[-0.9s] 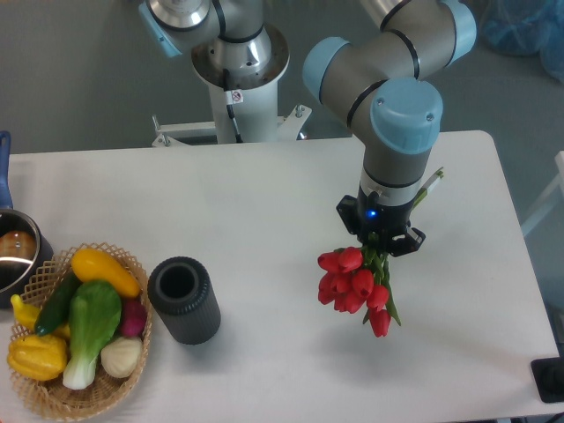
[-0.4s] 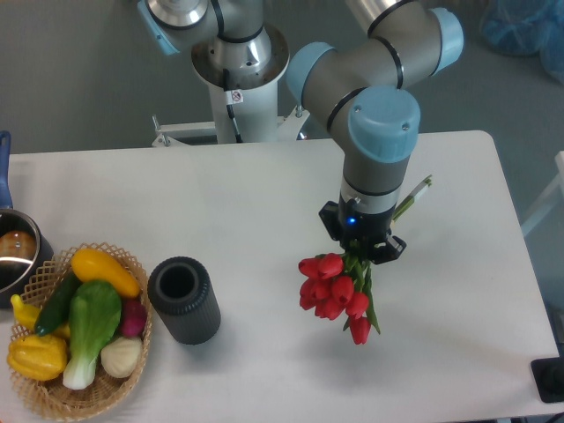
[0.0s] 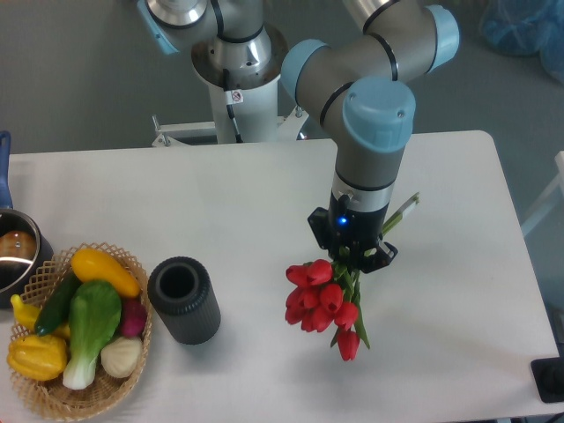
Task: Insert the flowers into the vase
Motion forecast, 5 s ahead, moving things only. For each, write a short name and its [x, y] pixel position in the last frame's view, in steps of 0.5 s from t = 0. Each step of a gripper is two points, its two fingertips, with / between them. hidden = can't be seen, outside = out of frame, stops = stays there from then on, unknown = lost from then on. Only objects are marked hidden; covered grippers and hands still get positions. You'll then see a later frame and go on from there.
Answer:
red tulip bouquet: [336, 286] [309, 315] [268, 292] [226, 269] [191, 249] [165, 232] [162, 248] [160, 269] [161, 288] [165, 284] [164, 284]
gripper: [344, 269]/[344, 269] [320, 298]/[320, 298] [279, 308]/[279, 308] [245, 285]/[237, 279] [194, 245]/[186, 234] [168, 236]/[161, 225] [165, 248]/[159, 237] [169, 277]/[162, 266] [184, 292]/[164, 262] [208, 302]/[174, 253] [255, 296]/[215, 256]

